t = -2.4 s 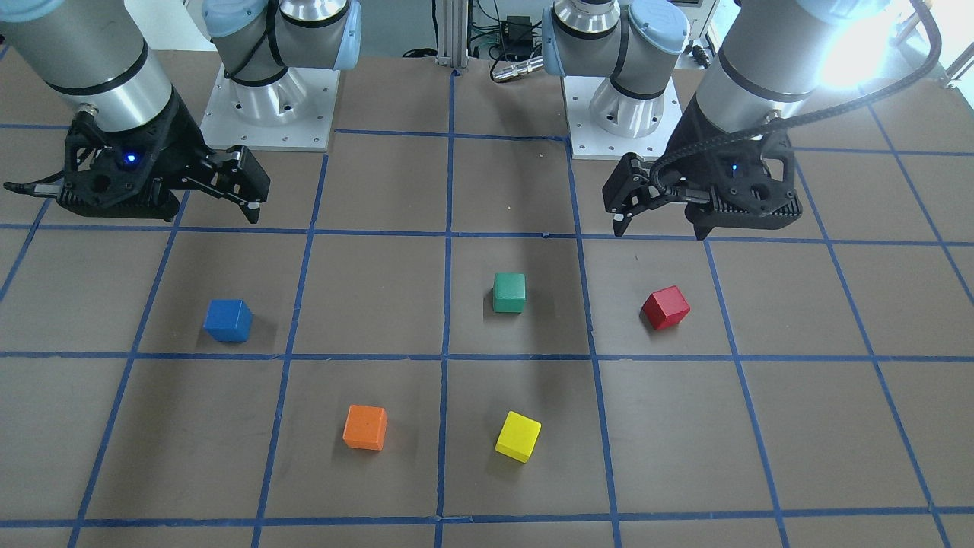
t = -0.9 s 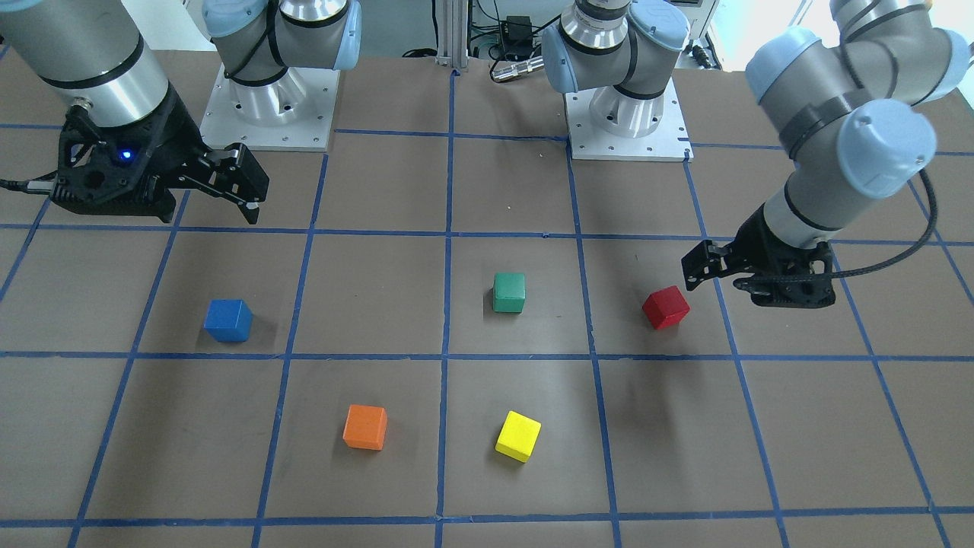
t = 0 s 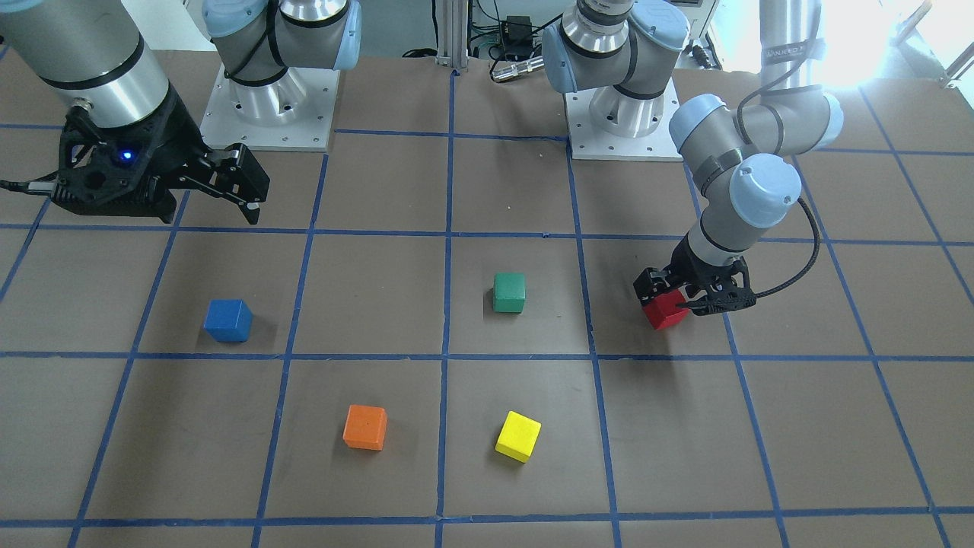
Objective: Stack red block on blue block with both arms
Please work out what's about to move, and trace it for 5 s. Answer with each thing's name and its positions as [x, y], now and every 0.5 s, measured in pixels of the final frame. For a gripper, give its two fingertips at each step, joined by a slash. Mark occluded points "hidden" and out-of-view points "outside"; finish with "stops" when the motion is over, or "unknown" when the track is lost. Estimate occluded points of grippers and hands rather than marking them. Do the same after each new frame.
red block: [665, 307] [643, 312] [609, 315] [493, 303] [467, 310] [440, 316] [431, 318] stops
robot's left gripper: [685, 294]/[642, 301] [691, 302]/[662, 306] [623, 301]/[589, 299] [510, 291]/[477, 287] [460, 306]/[428, 303] [447, 312]/[415, 309] [475, 310]/[417, 307] [594, 296]/[528, 299] [717, 261]/[648, 261] [731, 245]/[663, 245] [727, 244]/[660, 244]
robot's right gripper: [254, 218]/[176, 216] [254, 218]/[176, 216] [253, 218]/[175, 216] [251, 217]/[173, 216] [251, 217]/[172, 216] [251, 218]/[173, 216] [257, 217]/[180, 216] [343, 238]/[273, 233] [441, 295]/[381, 282] [459, 318]/[410, 295] [458, 326]/[414, 301]

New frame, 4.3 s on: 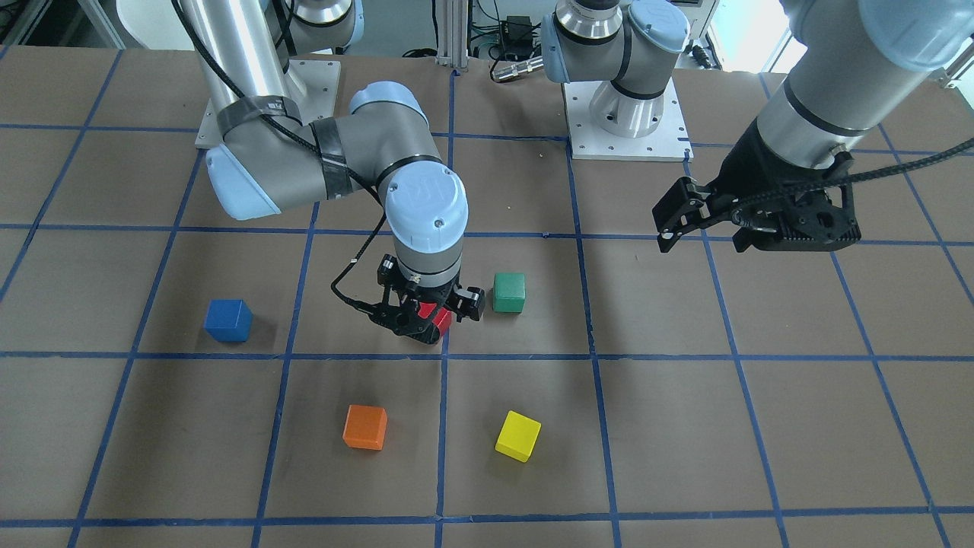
red block: [431, 318] [431, 319] [431, 320] [402, 314] [312, 290] [248, 300] [219, 304] stops
robot's left gripper: [732, 247]/[663, 247] [729, 244]/[661, 244] [727, 245]/[660, 244] [726, 247]/[658, 247] [715, 249]/[648, 249] stops
robot's right gripper: [458, 313]/[405, 293] [459, 323]/[412, 298] [452, 325]/[418, 307] [431, 320]/[402, 305] [336, 288]/[301, 275] [254, 289]/[217, 284] [235, 303]/[200, 301] [226, 299]/[191, 296] [229, 297]/[195, 294] [225, 302]/[190, 299] [230, 305]/[196, 302]

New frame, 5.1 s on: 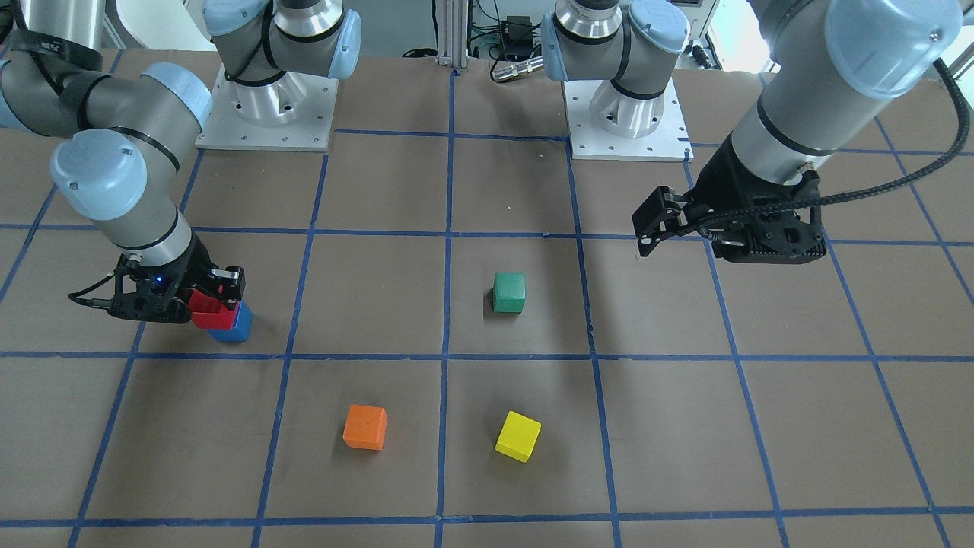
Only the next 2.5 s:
robot's right gripper: [231, 305]/[197, 302] [235, 304]/[196, 301] [242, 303]/[181, 299] [251, 270]/[179, 264] [303, 227]/[224, 222] [295, 227]/[217, 218]

